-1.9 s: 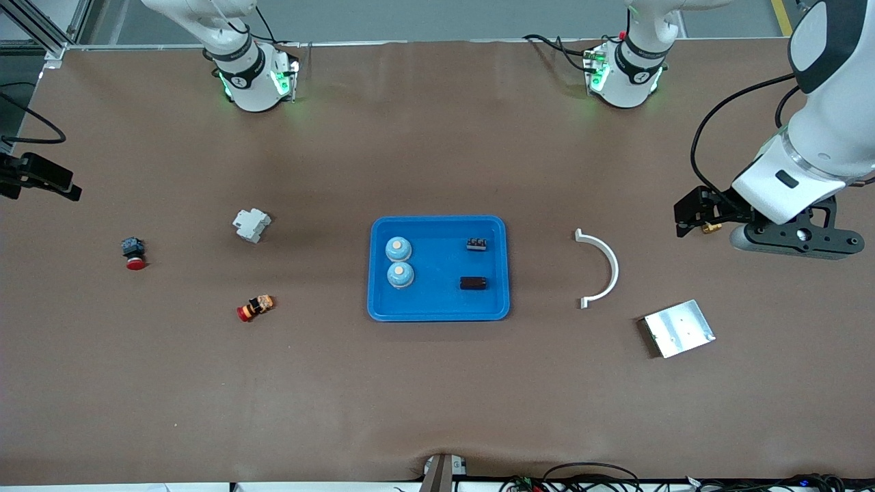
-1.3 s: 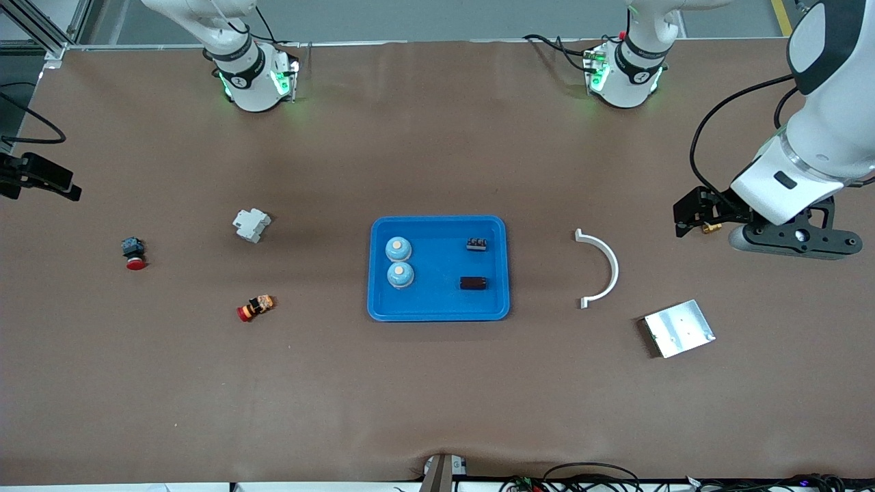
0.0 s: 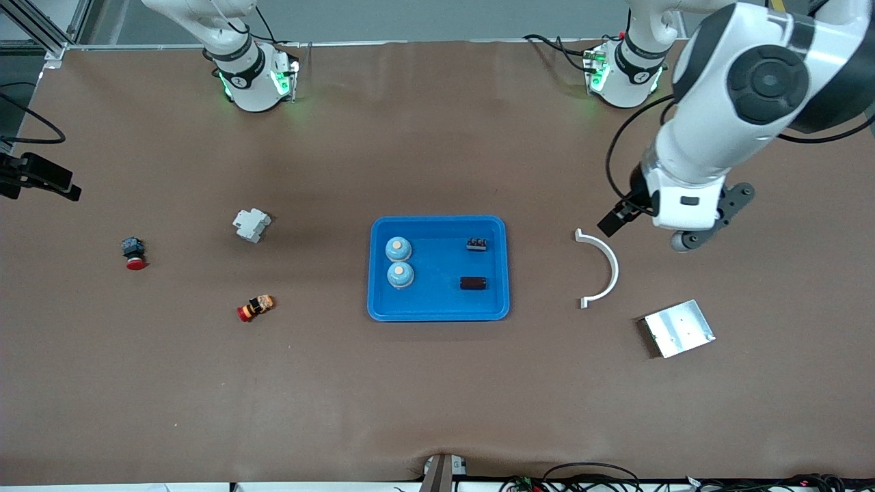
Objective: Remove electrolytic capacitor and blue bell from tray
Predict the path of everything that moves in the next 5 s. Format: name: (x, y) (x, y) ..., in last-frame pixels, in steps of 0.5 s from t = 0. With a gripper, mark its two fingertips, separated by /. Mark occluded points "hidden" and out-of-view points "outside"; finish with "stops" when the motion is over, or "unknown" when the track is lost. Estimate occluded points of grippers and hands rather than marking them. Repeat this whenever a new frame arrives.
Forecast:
robot's left gripper: (608, 229)/(644, 197) (559, 240)/(584, 202) (538, 253)/(555, 213) (517, 255)/(532, 217) (508, 264)/(519, 228) (495, 278)/(503, 242) (488, 288)/(494, 252) (477, 299)/(480, 263) (469, 301)/(472, 266) (471, 302)/(474, 268) (468, 296)/(471, 277)
robot's right gripper: (21, 194)/(77, 195) (27, 195)/(82, 196) (91, 227)/(139, 228) (225, 252)/(269, 261) (315, 254)/(353, 270) (356, 254)/(392, 267) (370, 251)/(404, 262) (381, 243)/(415, 251) (382, 245)/(416, 251) stops

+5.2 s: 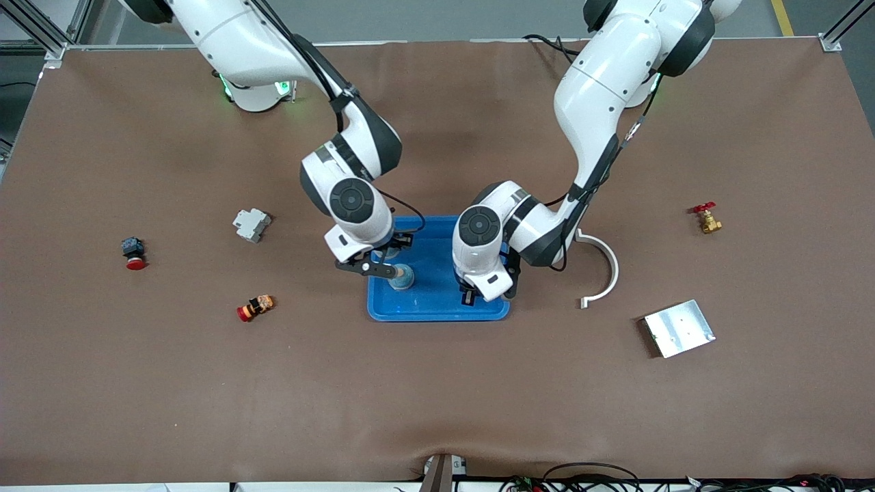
blue bell: (388, 249) (317, 257) (213, 271) (168, 266) (167, 257) (167, 252) (174, 247) stops
robot's left gripper: (469, 294)/(471, 282) (478, 290)/(482, 279) (506, 274)/(515, 265) (517, 276)/(528, 269) (527, 278)/(540, 275) (536, 287)/(549, 286) (544, 282)/(556, 282) (549, 279)/(561, 280) (561, 283)/(573, 285) (571, 277)/(583, 280) (577, 272)/(588, 274)
robot's right gripper: (377, 242)/(401, 246) (302, 254)/(328, 255) (202, 273)/(227, 270) (156, 268)/(180, 262) (156, 260)/(178, 252) (155, 256)/(177, 249) (145, 259)/(178, 248) (190, 275)/(228, 267) (289, 268)/(326, 278) (364, 267)/(394, 289) (388, 267)/(415, 289)

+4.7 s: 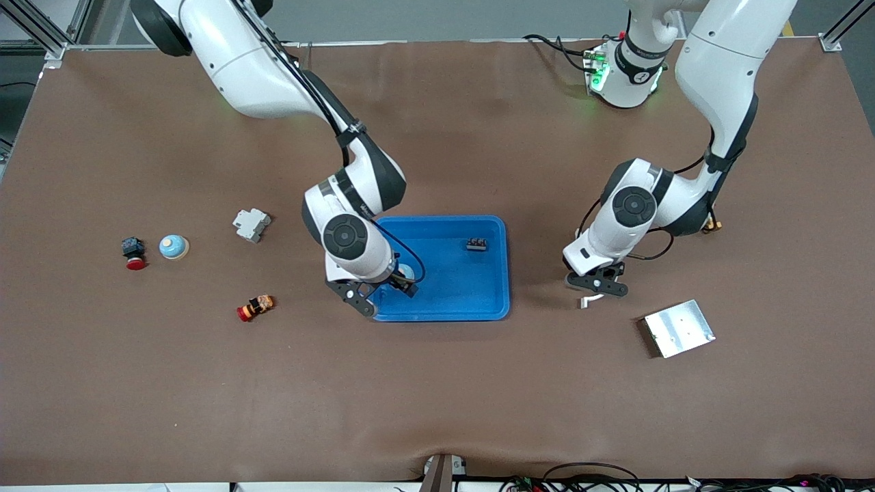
blue bell: (401, 276) (401, 276) (401, 276) (401, 276) (389, 276) (341, 277) (249, 282) (223, 285) stops
robot's left gripper: (578, 274)/(589, 277) (576, 270)/(587, 273) (570, 267)/(592, 273) (567, 270)/(603, 271) (558, 278)/(587, 260) (539, 276)/(556, 248) (516, 269)/(522, 236) (497, 261)/(499, 227) (485, 259)/(488, 226) (474, 260)/(476, 227) (475, 265)/(477, 232)
robot's right gripper: (378, 266)/(407, 288) (387, 268)/(414, 290) (389, 266)/(415, 288) (390, 265)/(416, 286) (390, 272)/(408, 287) (330, 272)/(353, 284) (224, 281)/(248, 282) (211, 286)/(234, 285) (208, 287)/(231, 285) (198, 286)/(230, 285) (172, 290)/(210, 289)

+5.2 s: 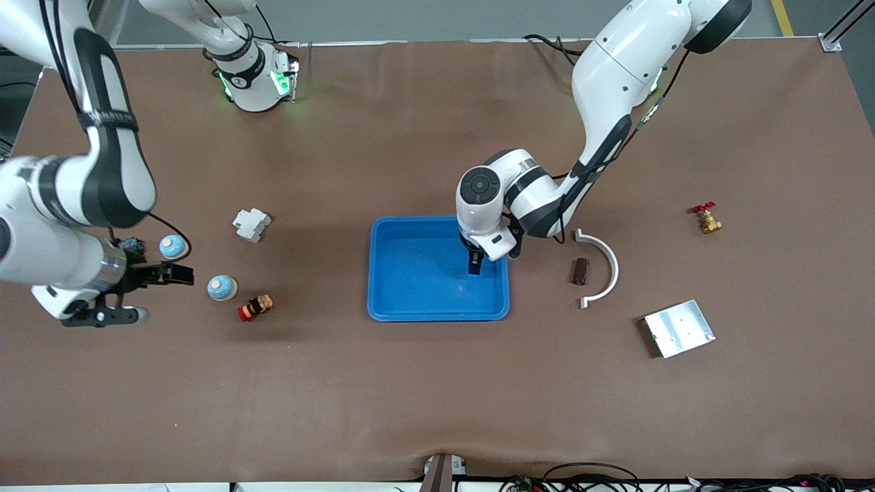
robot's left gripper: (475, 267)/(480, 234) (475, 268)/(481, 236) (473, 266)/(480, 234) (471, 260)/(475, 243) (469, 259)/(472, 247) (477, 261)/(483, 250) (500, 265)/(509, 256) (551, 269)/(563, 263) (595, 265)/(609, 263) (631, 263)/(645, 264) (641, 261)/(654, 263)
robot's right gripper: (149, 284)/(191, 281) (103, 221)/(152, 224) (73, 192)/(125, 197) (54, 195)/(107, 202) (49, 197)/(103, 203) (40, 196)/(96, 202) stops

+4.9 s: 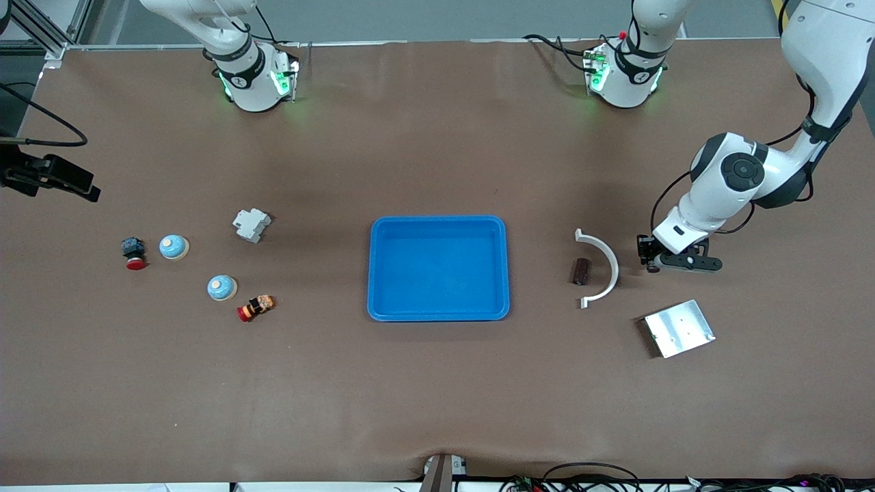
robot's left gripper: (644, 262)/(657, 263) (629, 261)/(642, 264) (630, 265)/(643, 268) (626, 265)/(653, 271) (633, 268)/(668, 274) (634, 278)/(672, 281) (641, 286)/(681, 286) (640, 289)/(681, 289) (635, 289)/(677, 290) (629, 299)/(675, 297) (663, 294)/(712, 296)

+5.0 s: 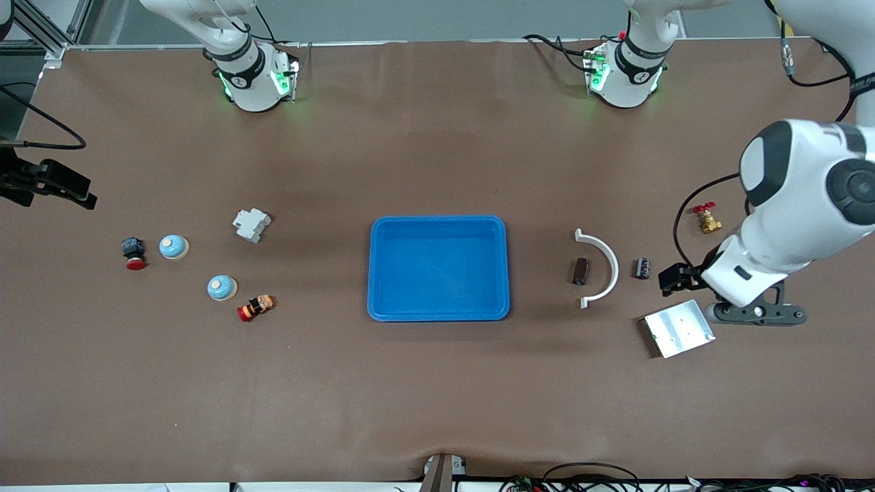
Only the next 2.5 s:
robot's left gripper: (666, 293)/(715, 295) (663, 268)/(715, 271) (674, 228)/(729, 234) (694, 215)/(751, 218) (683, 213)/(740, 217) (677, 213)/(734, 217)

